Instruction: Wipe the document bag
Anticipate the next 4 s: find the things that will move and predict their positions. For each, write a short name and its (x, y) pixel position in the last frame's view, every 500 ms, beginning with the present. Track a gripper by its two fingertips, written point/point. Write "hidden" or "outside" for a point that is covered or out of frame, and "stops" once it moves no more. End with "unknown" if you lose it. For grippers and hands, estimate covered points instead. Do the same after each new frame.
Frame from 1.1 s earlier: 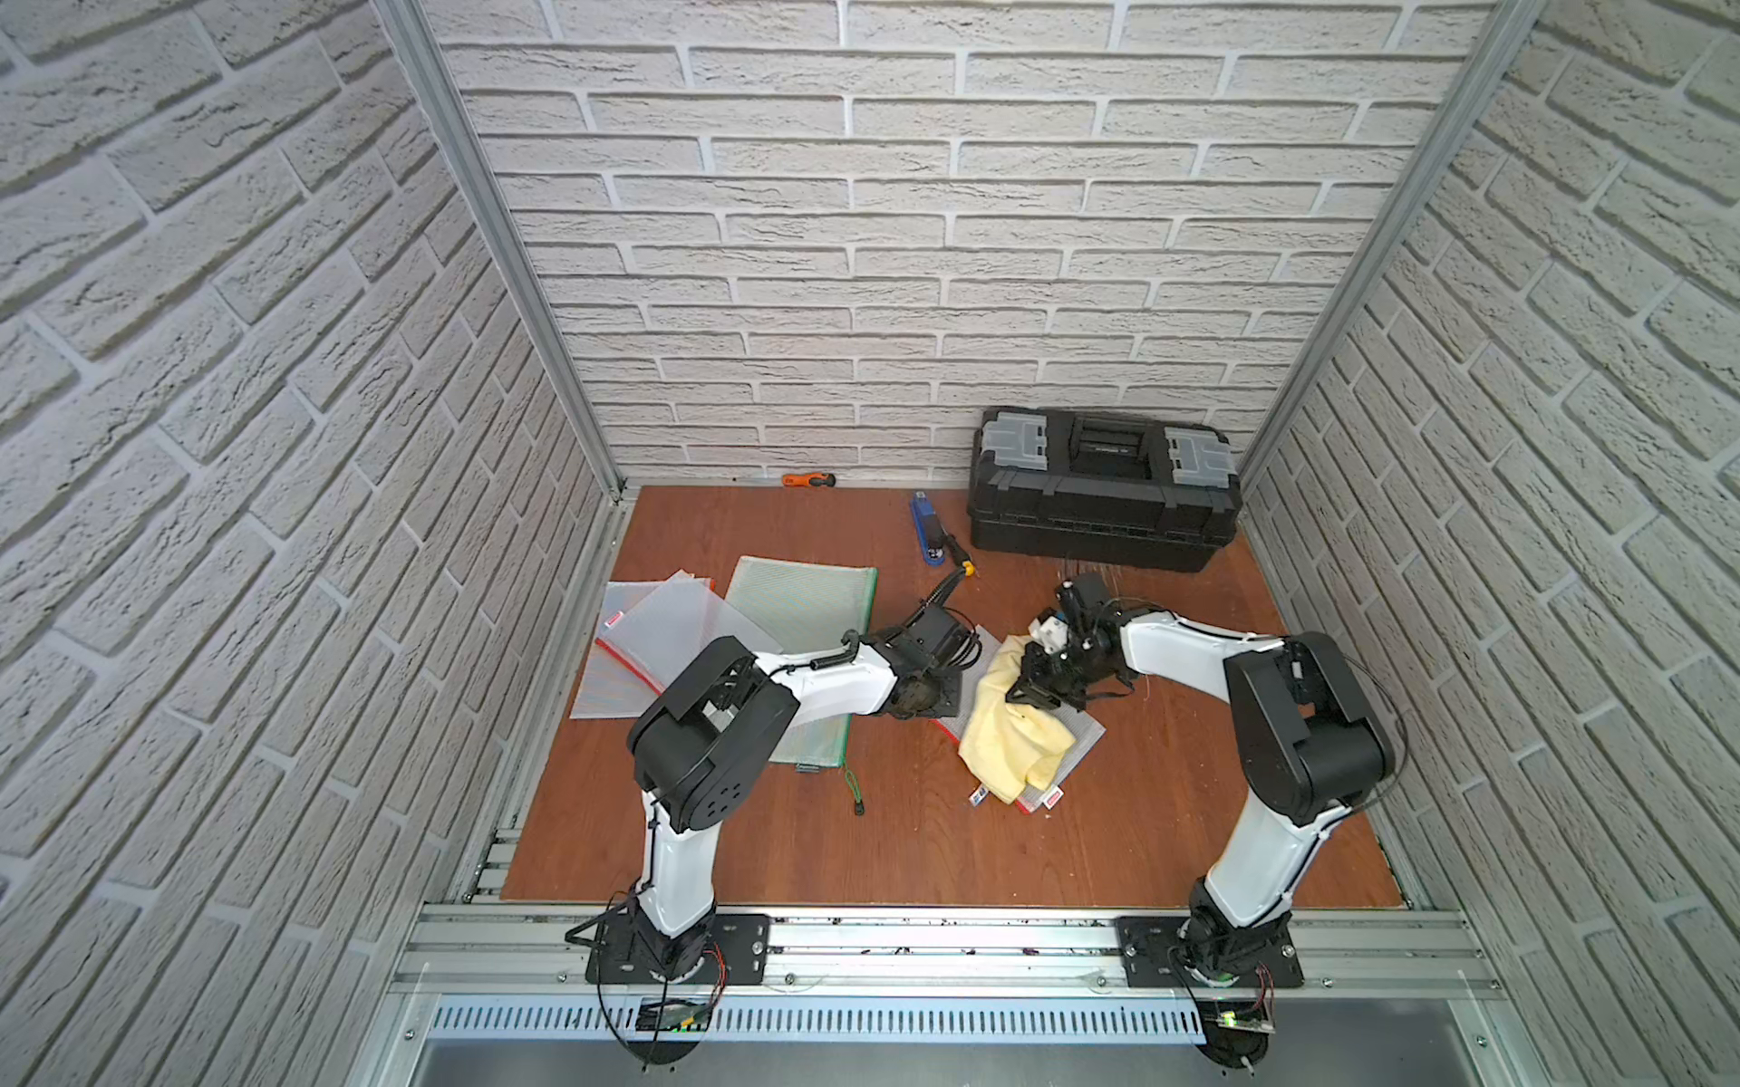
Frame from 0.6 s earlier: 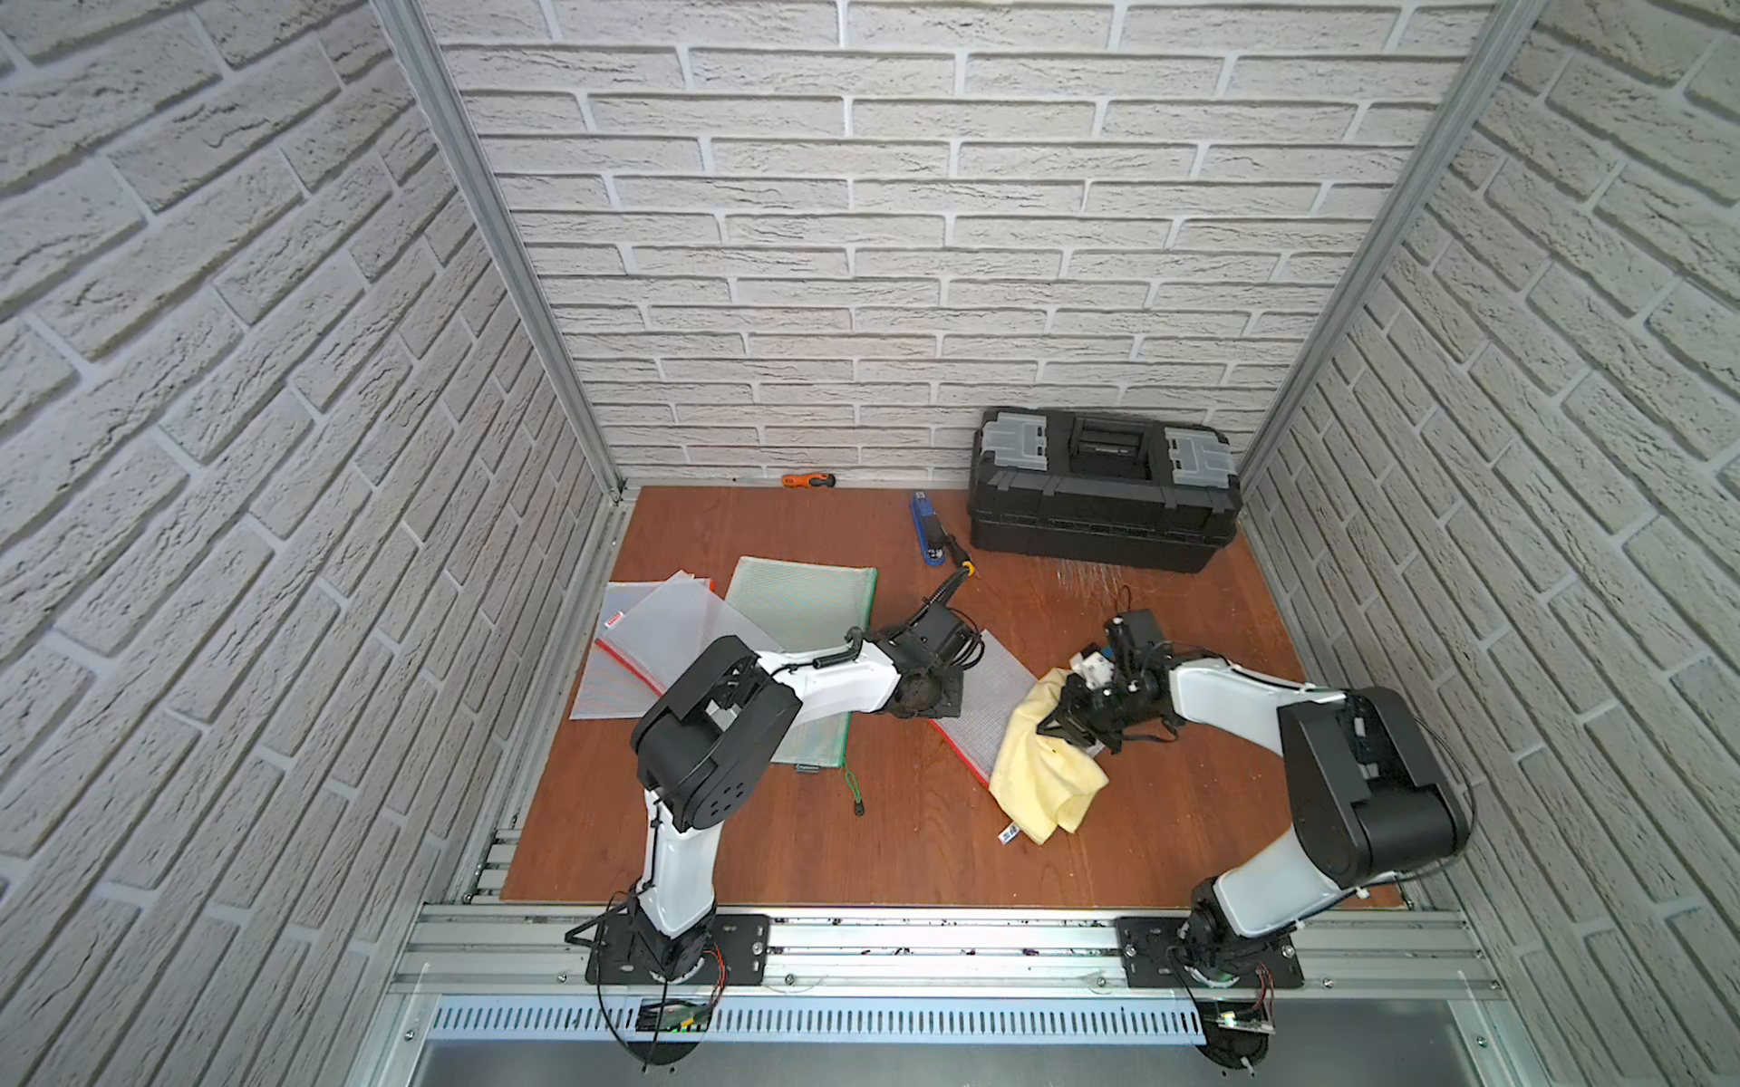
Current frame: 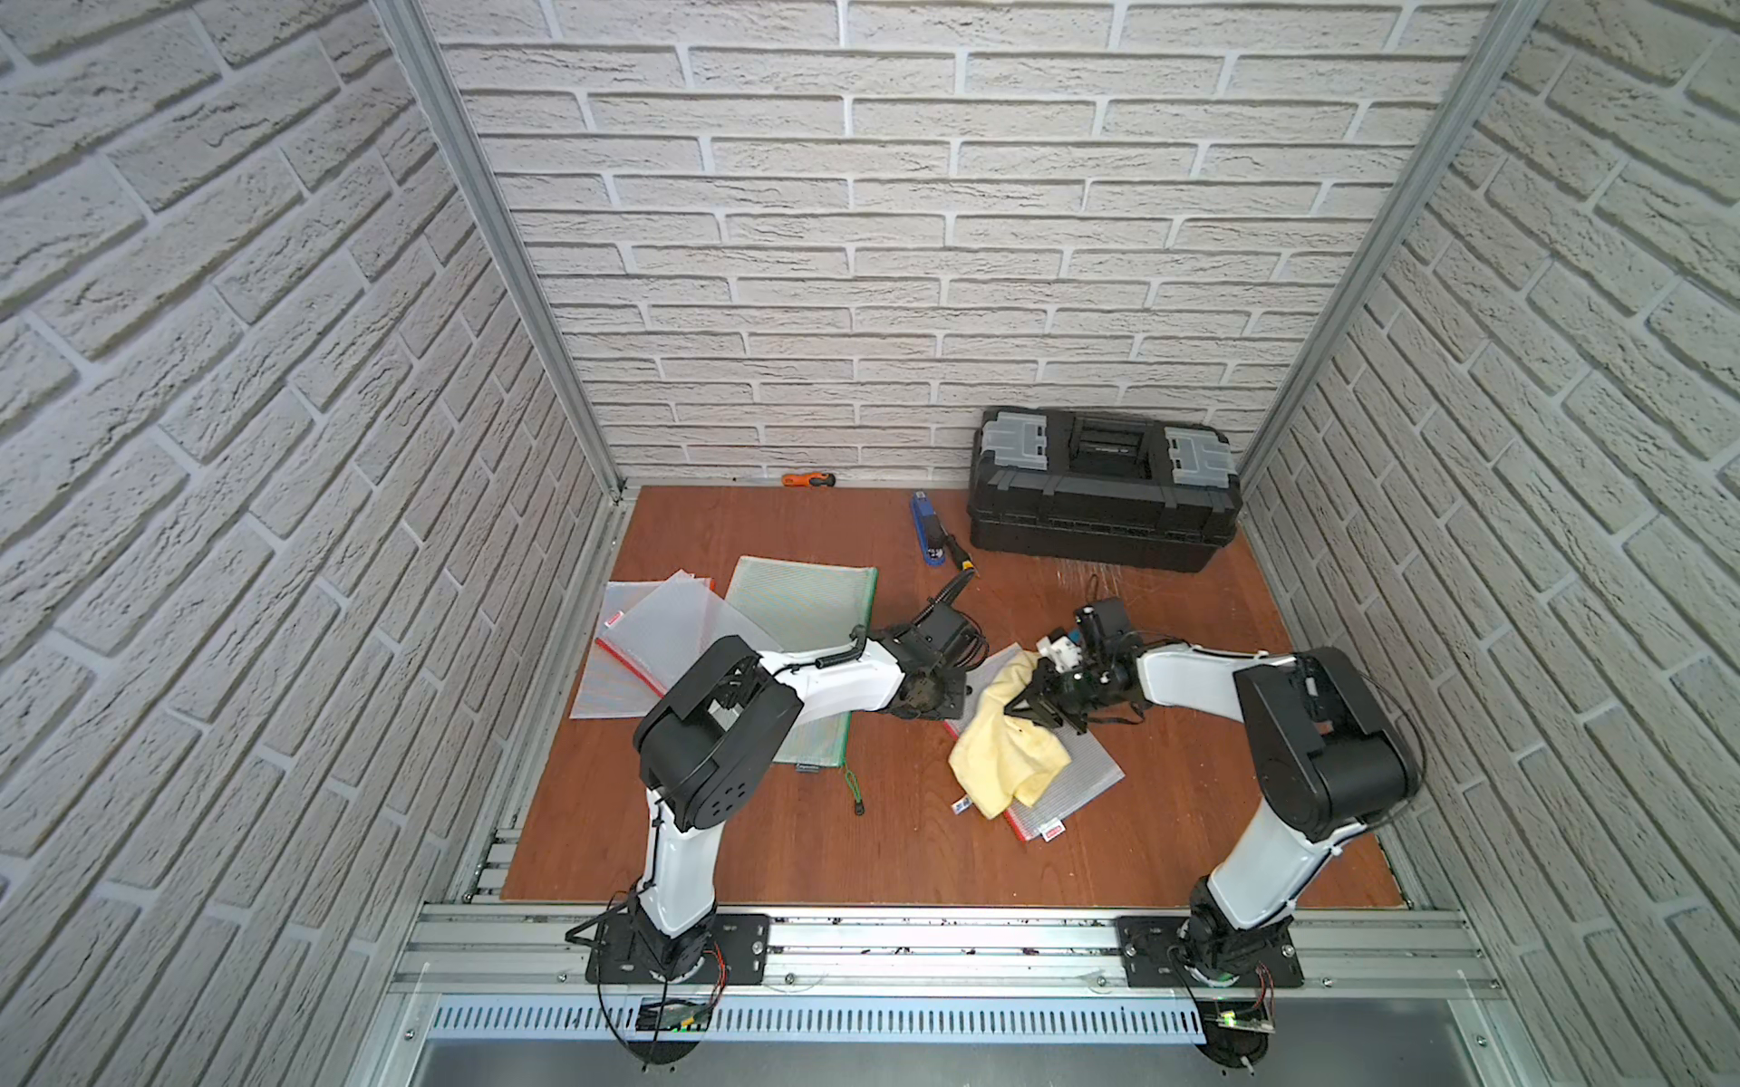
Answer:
yellow cloth: (1006, 745) (1031, 755) (1042, 751) (1092, 724) (1103, 741) stops
robot's left gripper: (941, 705)/(943, 705) (946, 705)/(948, 706) (947, 706)/(949, 706) (941, 697)/(943, 697) (917, 641)/(935, 643) (790, 644)/(848, 641) (615, 674)/(695, 652) (628, 713)/(701, 696) (627, 674)/(696, 657)
robot's right gripper: (1009, 712)/(1011, 713) (1018, 710)/(1020, 712) (1017, 712)/(1018, 714) (1111, 690)/(1113, 692) (1124, 712)/(1126, 714) (1110, 695)/(1161, 734) (1190, 634)/(1255, 674) (1175, 666)/(1243, 695) (1137, 644)/(1205, 657)

